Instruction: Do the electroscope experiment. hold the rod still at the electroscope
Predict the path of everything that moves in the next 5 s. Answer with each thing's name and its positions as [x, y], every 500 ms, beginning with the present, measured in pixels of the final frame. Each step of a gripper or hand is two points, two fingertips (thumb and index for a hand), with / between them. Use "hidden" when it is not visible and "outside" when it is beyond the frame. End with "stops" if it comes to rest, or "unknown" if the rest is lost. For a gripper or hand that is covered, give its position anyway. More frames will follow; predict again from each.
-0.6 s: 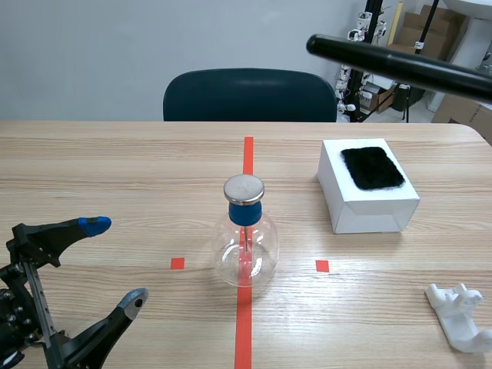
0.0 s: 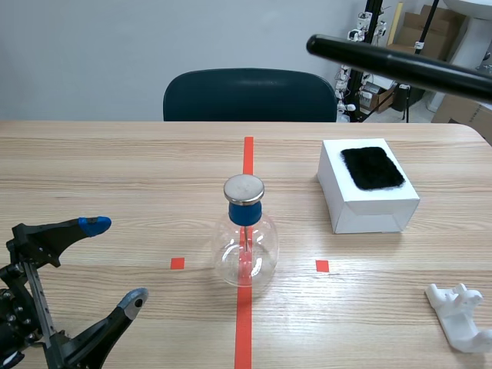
black rod: [411, 68] [395, 60] [379, 51] [366, 93] [364, 131] stops
right gripper: outside outside outside [440, 97]/[437, 111] [439, 105]/[435, 119] [437, 110]/[433, 125] stops
human hand: outside outside outside outside [47, 87]/[34, 95] [104, 111]/[105, 122] [199, 150]/[224, 169] [212, 139]/[248, 149] outside outside outside

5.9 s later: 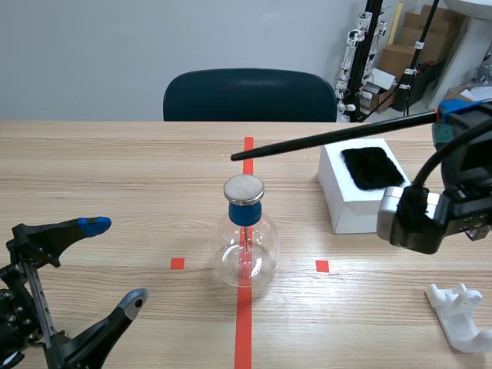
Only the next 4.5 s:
black rod: [364, 131] [366, 132] [367, 132] [370, 132] [377, 129] stops

